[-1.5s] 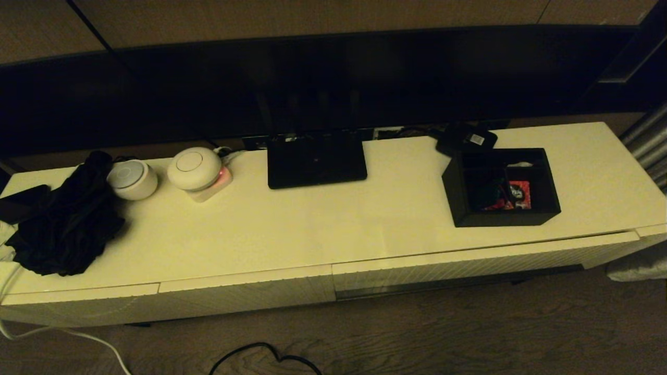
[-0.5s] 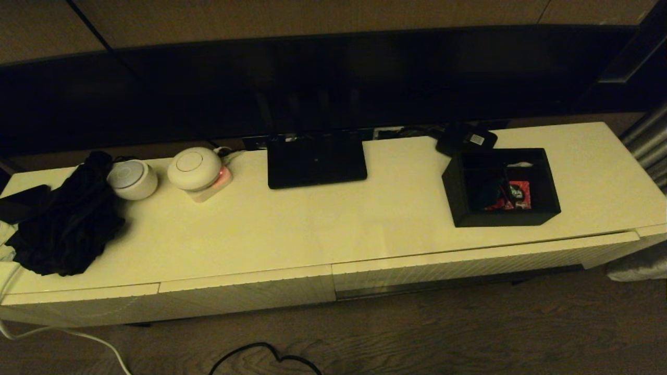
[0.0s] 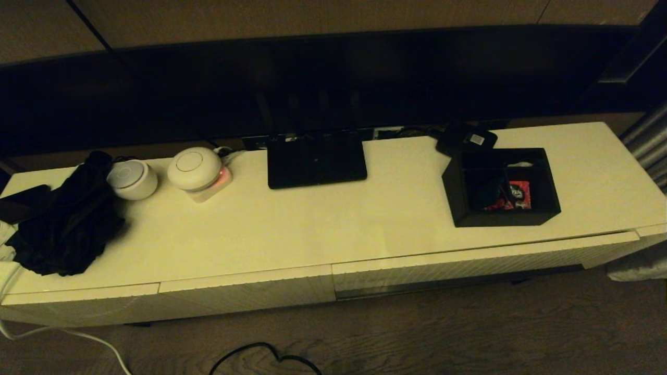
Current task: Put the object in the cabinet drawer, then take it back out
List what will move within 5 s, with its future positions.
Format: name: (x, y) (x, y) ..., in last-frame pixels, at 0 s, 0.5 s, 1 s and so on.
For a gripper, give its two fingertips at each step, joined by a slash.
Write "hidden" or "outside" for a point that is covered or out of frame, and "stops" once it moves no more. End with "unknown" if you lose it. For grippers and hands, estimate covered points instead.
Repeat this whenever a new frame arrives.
robot's right gripper: outside outside (624, 186)/(625, 185) (509, 262)/(509, 261) (468, 282)/(468, 281) (464, 301)/(464, 300) (470, 326)/(465, 304) (465, 337)/(457, 295) (457, 334)/(448, 288) (446, 327)/(441, 281) (444, 326)/(440, 280)

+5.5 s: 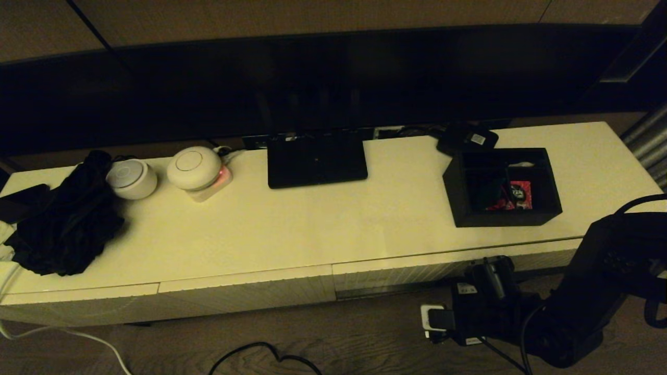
white cabinet drawer: (484, 266) (485, 270) (486, 275) stops
robot's right gripper: (449, 334)/(443, 288) (455, 355)/(447, 304) outside/(448, 321) outside/(455, 321) (479, 362)/(472, 327) (531, 345)/(531, 343) (587, 349)/(588, 348) (534, 319)/(535, 319) (500, 294)/(501, 294) (486, 274)/(487, 274) (485, 265)/(486, 265)

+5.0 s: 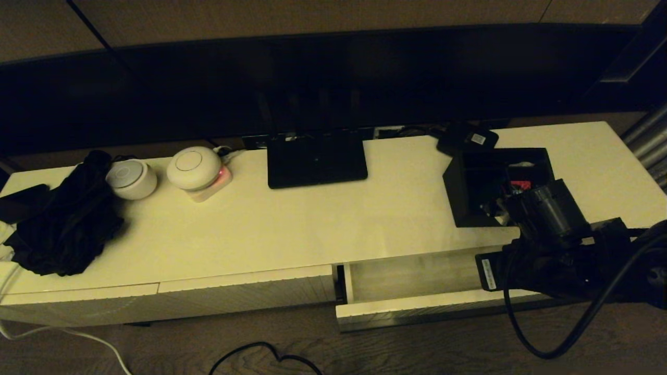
white cabinet drawer: (487, 279) (487, 279) (487, 281) (489, 288) (492, 297) (494, 304) (496, 311) stops
robot's right gripper: (485, 265)/(486, 265) (482, 266)/(483, 266) (484, 278)/(485, 278) (500, 299)/(501, 299) (509, 322)/(510, 322) (518, 357)/(519, 357) outside (530, 347)/(531, 346) (564, 292)/(565, 292) (559, 242)/(599, 236) (514, 205)/(569, 209)

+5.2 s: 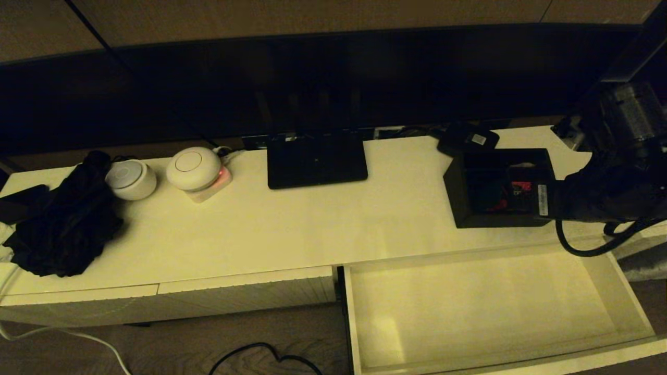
black open organizer box: (502, 187) (502, 187) (502, 187) (502, 187) (502, 187) (501, 188) (500, 189) (505, 183) (525, 195) (537, 229) (534, 266)
robot's right gripper: (508, 206)/(565, 211) (503, 196)/(561, 205) (489, 187)/(546, 197) (480, 190)/(536, 200) (476, 194)/(531, 203) (484, 194)/(514, 197) (495, 198)/(497, 198) (499, 191)/(501, 191) (518, 196)/(521, 196) (548, 263)/(550, 263) (564, 321)/(567, 320)

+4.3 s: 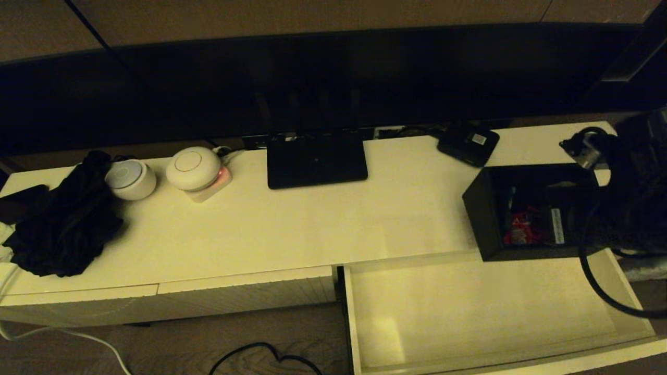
black open organizer box: (539, 211) (536, 249) (533, 286) (523, 311) (512, 304) (503, 298) (494, 298) (488, 298) stops
robot's right gripper: (534, 222)/(537, 222) (562, 301)/(565, 300) (555, 325)/(558, 325) (526, 320)/(528, 319) (512, 301)/(514, 301) (507, 300)/(509, 300) (495, 306)/(497, 305) (487, 307)/(489, 306) (477, 304)/(499, 302) (482, 281)/(524, 273) (526, 303)/(554, 293)

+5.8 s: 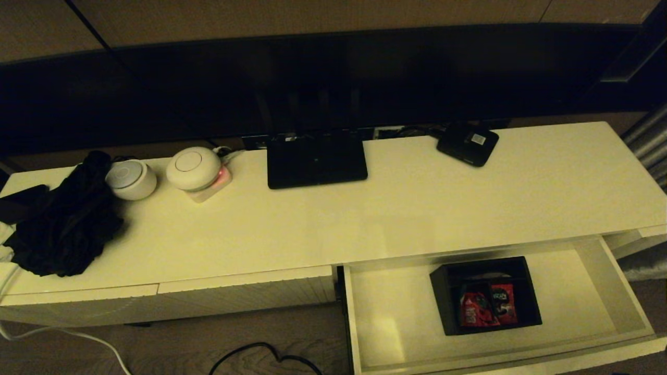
black open organizer box: (486, 296) (486, 296) (485, 294) (480, 280) (472, 259) hidden hidden hidden hidden hidden hidden
white cabinet drawer: (496, 312) (496, 312) (496, 312) (493, 303) (489, 288) (487, 276) (484, 265) stops
robot's right gripper: outside outside outside (496, 363)/(496, 362) (486, 329)/(486, 328) (472, 299)/(472, 298) (461, 272)/(462, 271) (467, 276)/(468, 275) (503, 300)/(503, 299) (570, 323)/(571, 322) (563, 358)/(563, 357)

